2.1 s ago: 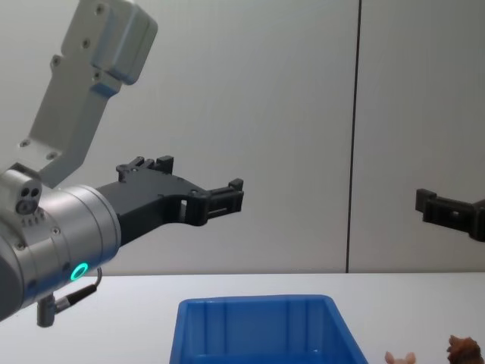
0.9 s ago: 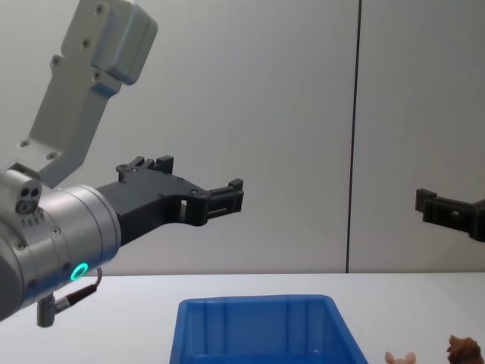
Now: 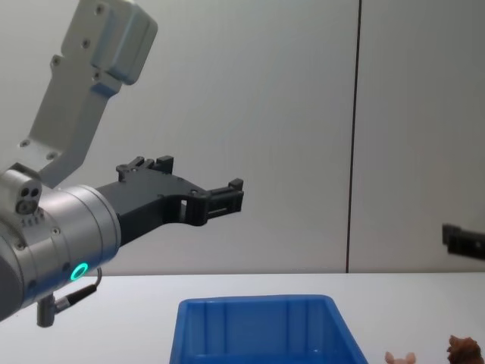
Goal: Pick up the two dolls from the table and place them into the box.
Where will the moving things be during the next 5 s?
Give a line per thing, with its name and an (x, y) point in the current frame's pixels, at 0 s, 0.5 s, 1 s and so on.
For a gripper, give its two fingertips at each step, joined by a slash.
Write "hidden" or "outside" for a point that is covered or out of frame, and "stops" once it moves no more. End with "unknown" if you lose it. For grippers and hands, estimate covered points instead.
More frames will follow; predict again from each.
brown lion figurine: (465, 353) (465, 353) (465, 353) (465, 353) (466, 351) (465, 339) (455, 296) (395, 255) (310, 265) (237, 355) (229, 356)
right gripper: (449, 234)/(483, 218) (458, 300)/(483, 284) outside outside outside outside (440, 306)/(464, 299) (386, 277)/(410, 270) (307, 270)/(336, 260) (254, 286)/(306, 268) (285, 290)/(348, 272)

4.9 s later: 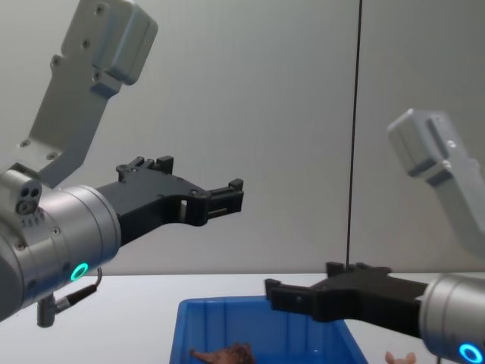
pink pig figurine: (400, 359) (400, 359) (400, 359) (400, 359) (401, 358) (404, 353) (407, 349) hidden hidden hidden hidden
right gripper: (271, 288)/(333, 270) (337, 302)/(406, 285) (388, 338)/(463, 321) (394, 362)/(470, 345) outside outside (402, 362)/(428, 362) (349, 329)/(388, 321) (296, 295)/(348, 279) (259, 267)/(323, 245) (306, 268)/(376, 247)

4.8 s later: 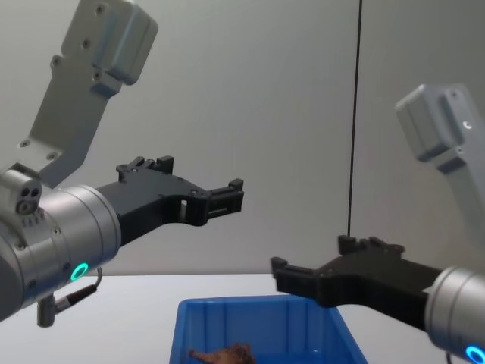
left gripper: (167, 163)/(237, 187) (167, 164)/(237, 187) (128, 201)/(200, 220) (85, 252)/(159, 266) (54, 306)/(130, 316) (43, 343)/(120, 350) (41, 360)/(117, 362) outside outside (112, 311)/(142, 316) (165, 262)/(202, 272)
right gripper: (277, 266)/(346, 244) (349, 271)/(421, 252) (379, 274)/(453, 257) (394, 276)/(470, 260) (398, 276)/(474, 260) stops

